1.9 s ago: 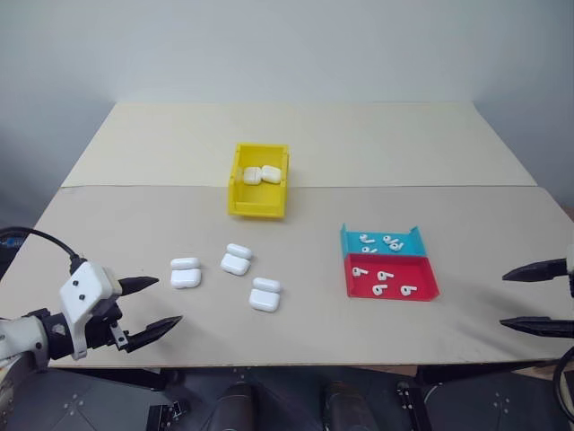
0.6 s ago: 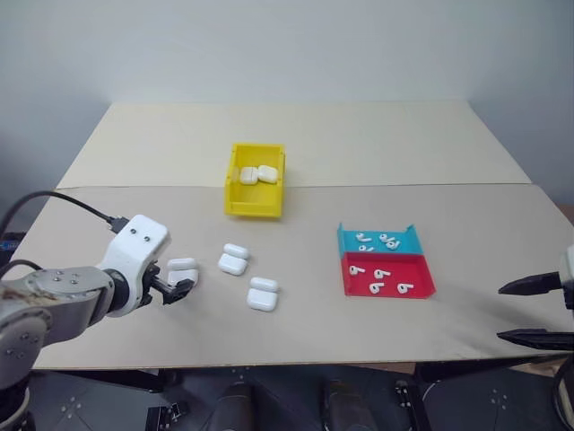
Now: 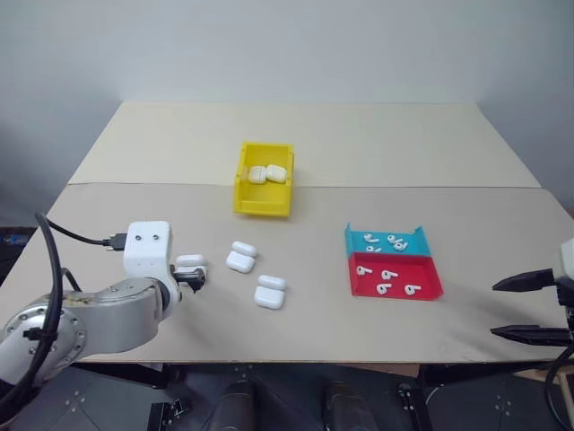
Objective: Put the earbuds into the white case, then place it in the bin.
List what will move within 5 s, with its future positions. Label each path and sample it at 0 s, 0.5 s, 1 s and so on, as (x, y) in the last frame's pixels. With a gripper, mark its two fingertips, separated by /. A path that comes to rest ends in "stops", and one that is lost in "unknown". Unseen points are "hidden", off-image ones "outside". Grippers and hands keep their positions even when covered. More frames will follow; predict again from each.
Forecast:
white earbud charging case: (192, 268) (192, 268) (192, 268) (192, 268) (192, 268) (184, 247) (241, 228) (286, 250) (297, 264) stops
left gripper: (161, 274)/(203, 276) (167, 270)/(207, 271) (174, 275)/(215, 276) (174, 271)/(215, 272) (178, 273)/(211, 275) (170, 255)/(201, 256) (229, 227)/(256, 244) (277, 242)/(301, 272) (288, 254)/(311, 287) stops
right gripper: (491, 288)/(490, 330) (489, 291)/(488, 333) (492, 294)/(489, 336) (492, 295)/(490, 337) (491, 295)/(489, 337) (491, 288)/(488, 330) (473, 266)/(474, 313) (437, 265)/(450, 313) (417, 269)/(427, 301) (409, 273)/(415, 296) (408, 274)/(411, 297)

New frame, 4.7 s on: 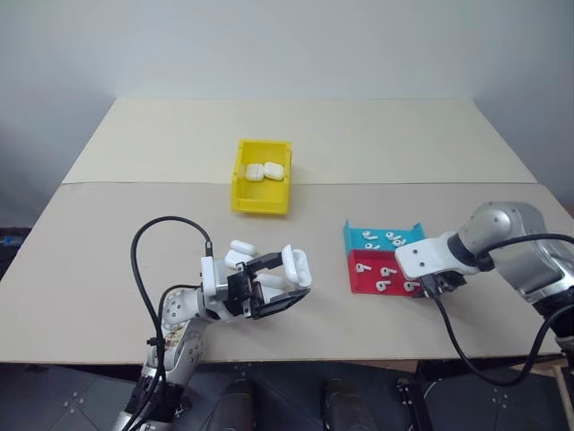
white earbud charging case: (297, 267) (296, 268) (296, 269) (296, 267) (296, 266) (303, 252) (310, 237) (315, 229) (318, 230) (320, 233) (321, 234)
white earbud: (411, 286) (411, 286) (411, 286) (411, 286) (411, 286) (397, 240) (383, 194) (360, 169) (335, 193) (330, 204) (327, 211)
left gripper: (288, 257)/(311, 290) (287, 258)/(310, 291) (287, 259)/(309, 291) (287, 257)/(309, 289) (287, 256)/(309, 287) (294, 243)/(319, 276) (300, 231)/(328, 264) (304, 224)/(334, 257) (306, 224)/(338, 259) (309, 227)/(340, 263) (309, 228)/(341, 264)
right gripper: (408, 274)/(412, 297) (408, 275)/(411, 296) (407, 276)/(411, 295) (408, 280)/(410, 291) (408, 281)/(409, 290) (392, 233)/(392, 246) (376, 186)/(375, 202) (351, 159)/(350, 179) (327, 181)/(327, 202) (322, 193)/(322, 213) (320, 200)/(320, 220)

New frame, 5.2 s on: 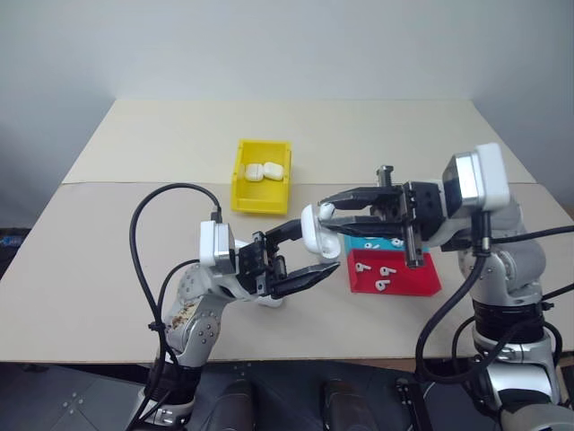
white earbud charging case: (321, 234) (321, 235) (301, 255) (287, 265) (285, 262) (284, 261) (286, 263) (286, 263) (286, 262) (287, 262) (290, 258)
white earbud: (326, 214) (325, 221) (304, 243) (289, 254) (286, 251) (285, 251) (287, 252) (287, 253) (287, 252) (288, 252) (291, 247)
left gripper: (309, 228)/(341, 264) (309, 229)/(340, 264) (291, 246)/(317, 281) (278, 255)/(302, 288) (276, 253)/(300, 284) (276, 253)/(300, 284) (278, 255)/(302, 284) (277, 254)/(302, 284) (277, 254)/(302, 284) (278, 254)/(303, 284) (281, 249)/(306, 279)
right gripper: (318, 203)/(318, 222) (318, 199)/(320, 228) (366, 203)/(367, 226) (391, 209)/(391, 227) (377, 216)/(377, 232) (366, 222)/(364, 237) (365, 224)/(364, 239) (364, 226)/(364, 240) (363, 227)/(363, 239) (363, 228)/(363, 237) (364, 219)/(363, 228)

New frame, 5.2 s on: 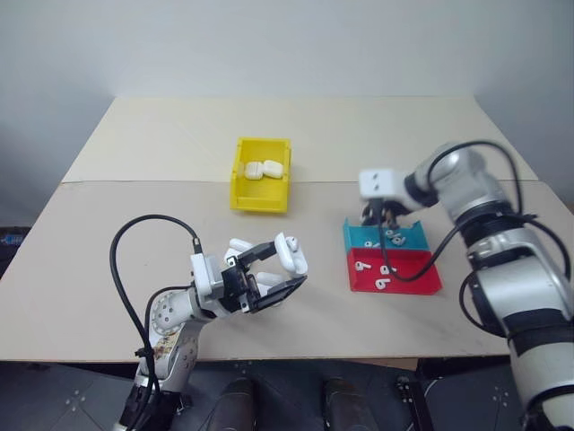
white earbud charging case: (291, 255) (309, 229) (318, 220) (319, 222) (320, 224) (318, 227) (327, 224) (323, 205) (314, 179) (287, 120) (274, 159)
white earbud: (292, 243) (364, 184) (356, 205) (333, 223) (329, 228) (327, 232) (335, 230) hidden hidden hidden hidden
white earbud: (367, 218) (380, 178) (356, 205) (333, 223) (329, 228) (327, 232) (335, 230) hidden hidden hidden hidden
left gripper: (282, 246)/(308, 276) (299, 223)/(327, 252) (308, 216)/(337, 245) (309, 217)/(339, 248) (310, 219)/(339, 250) (309, 222)/(336, 251) (319, 216)/(341, 248) (313, 196)/(336, 224) (301, 172)/(328, 196) (271, 117)/(302, 132) (262, 130)/(297, 137)
right gripper: (364, 213)/(363, 223) (381, 168)/(374, 184) (358, 194)/(350, 212) (333, 212)/(326, 229) (328, 216)/(323, 235) (357, 201)/(352, 222) (312, 195)/(312, 198) (324, 180)/(324, 183) (345, 154)/(345, 158) (370, 144)/(370, 147) (381, 168)/(381, 172)

